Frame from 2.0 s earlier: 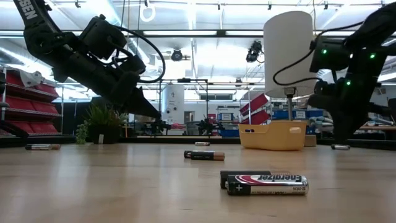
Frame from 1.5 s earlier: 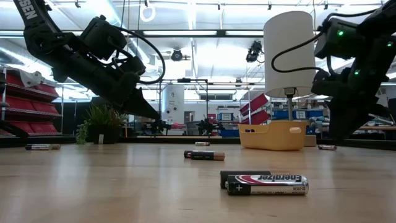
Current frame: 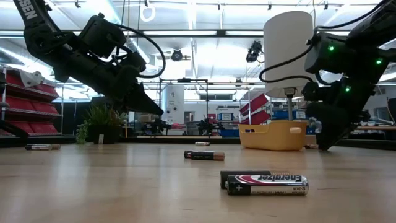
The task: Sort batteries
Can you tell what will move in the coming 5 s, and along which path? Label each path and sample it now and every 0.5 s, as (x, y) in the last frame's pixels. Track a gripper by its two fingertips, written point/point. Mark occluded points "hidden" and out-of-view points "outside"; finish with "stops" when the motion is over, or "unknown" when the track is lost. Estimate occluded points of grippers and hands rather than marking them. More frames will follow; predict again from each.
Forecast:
silver and black battery: (314, 147) (294, 120) (243, 100) (210, 63) (184, 33) (184, 32) (185, 27) (186, 26) (187, 30) (131, 64) hidden
robot's left gripper: (163, 113)/(163, 113) (169, 96)/(169, 95) (179, 61)/(176, 56) (181, 42)/(178, 36) (181, 36)/(178, 29) (184, 27)/(181, 20) (184, 23)/(181, 16) (190, 23)/(189, 18) (190, 28)/(190, 26) (156, 51)/(155, 49) (18, 80)/(13, 74)
robot's right gripper: (323, 149)/(323, 149) (330, 135)/(330, 136) (245, 102)/(246, 103) (192, 55)/(192, 55) (189, 42)/(189, 43) (189, 40)/(189, 41) (188, 33)/(188, 34) (188, 33)/(188, 34) (188, 34)/(189, 35) (197, 43)/(203, 48) (202, 51)/(210, 54)

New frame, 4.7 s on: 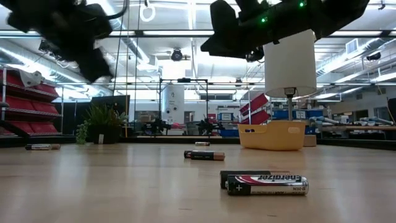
silver and black battery: (38, 147) (38, 147) (38, 147) (38, 147) (38, 147) (38, 147) (38, 147) (35, 147) (32, 147) (26, 147) (32, 142)
copper and black battery: (49, 147) (49, 147) (49, 147) (49, 147) (49, 147) (49, 147) (49, 147) (53, 147) (83, 145) (90, 145) (100, 145)
robot's left gripper: (110, 76)/(108, 74) outside outside outside (25, 91)/(20, 90) (64, 112)/(62, 113) (59, 128)/(57, 129) (49, 145)/(46, 147) (46, 148)/(41, 150) (39, 151)/(38, 152) (63, 122)/(63, 122)
robot's right gripper: (202, 49)/(209, 52) (201, 52)/(208, 56) (202, 58)/(209, 60) (197, 58)/(203, 61) (195, 58)/(200, 61) (196, 64)/(202, 66) (205, 86)/(210, 86) (215, 98)/(220, 98) (219, 102)/(224, 102) (220, 102)/(224, 102) (215, 93)/(219, 94)

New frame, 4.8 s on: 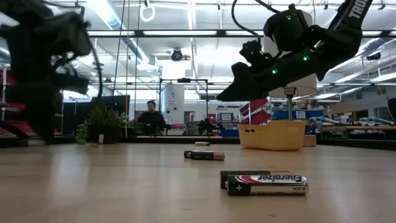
copper and black battery: (95, 145) (107, 145) (120, 145) (135, 145) (151, 145) (167, 145) (181, 144) (194, 144) (199, 144) (188, 144) (177, 144)
robot's left gripper: (52, 141)/(52, 142) (34, 81)/(33, 79) outside outside outside (75, 97)/(70, 100) (121, 76)/(118, 78) (109, 88)/(107, 88) (124, 99)/(125, 98) (128, 97)/(129, 97) (132, 93)/(133, 93)
robot's right gripper: (217, 97)/(221, 98) (215, 93)/(219, 95) (215, 94)/(219, 95) (215, 92)/(219, 94) (214, 91)/(219, 93) (207, 94)/(212, 95) (196, 112)/(198, 112) (200, 133)/(200, 131) (205, 141)/(205, 140) (205, 144)/(205, 143) (196, 127)/(196, 127)

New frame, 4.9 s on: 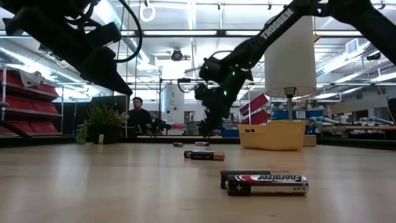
copper and black battery: (178, 144) (171, 145) stops
robot's left gripper: (132, 93)/(133, 93) (132, 94)/(133, 94) (135, 110)/(136, 111) (140, 113)/(141, 114) (142, 111)/(144, 113) (143, 111)/(145, 112) (144, 111)/(145, 112) (144, 112)/(145, 113) (144, 112)/(145, 113) (144, 113)/(145, 114) (145, 119)/(147, 119)
robot's right gripper: (201, 134)/(202, 134) (195, 127)/(197, 127) (202, 136)/(204, 135) (204, 140)/(205, 140) (209, 146)/(209, 145) (213, 147)/(213, 146) (202, 135)/(202, 134) (200, 135)/(199, 134) (209, 138)/(209, 138) (206, 138)/(206, 138) (190, 121)/(190, 121)

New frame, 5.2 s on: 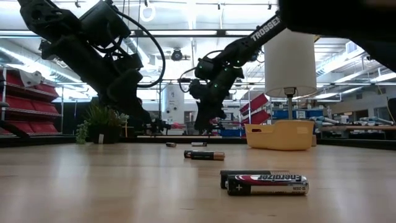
robot's left gripper: (145, 119)/(148, 119) (145, 119)/(147, 119) (155, 116)/(157, 115) (164, 124)/(167, 123) (166, 145)/(177, 143) (166, 152)/(179, 153) (160, 155)/(174, 159) (147, 142)/(161, 145) (157, 140)/(171, 141) (162, 146)/(176, 147) (165, 146)/(173, 147)
robot's right gripper: (194, 127)/(194, 127) (201, 135)/(201, 135) (199, 119)/(199, 119) (221, 78)/(221, 78) (230, 44)/(230, 44) (231, 45)/(231, 45) (238, 52)/(238, 52) (245, 55)/(245, 55) stops

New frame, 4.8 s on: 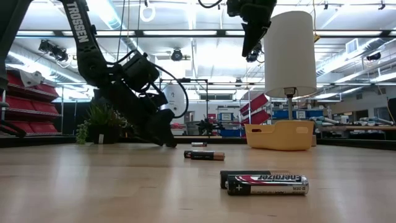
copper and black battery: (171, 145) (171, 135) (173, 118) (183, 82) (205, 80) (234, 95) (264, 112) hidden hidden hidden hidden
robot's left gripper: (163, 146)/(175, 147) (166, 146)/(173, 147) (171, 120)/(178, 117) (191, 81)/(190, 70) (203, 81)/(204, 76) (243, 97)/(247, 92) (260, 114)/(266, 112) (258, 115)/(266, 113) (223, 102)/(220, 101) (189, 105)/(172, 98) (212, 133)/(198, 134)
robot's right gripper: (244, 55)/(244, 55) (244, 55)/(244, 55) (250, 56)/(250, 56) (278, 37)/(278, 37) (295, 3)/(295, 3) (299, 14)/(299, 14) (312, 43)/(312, 43) (314, 53)/(314, 53) (306, 64)/(306, 64) (287, 98)/(287, 98) (274, 102)/(274, 102)

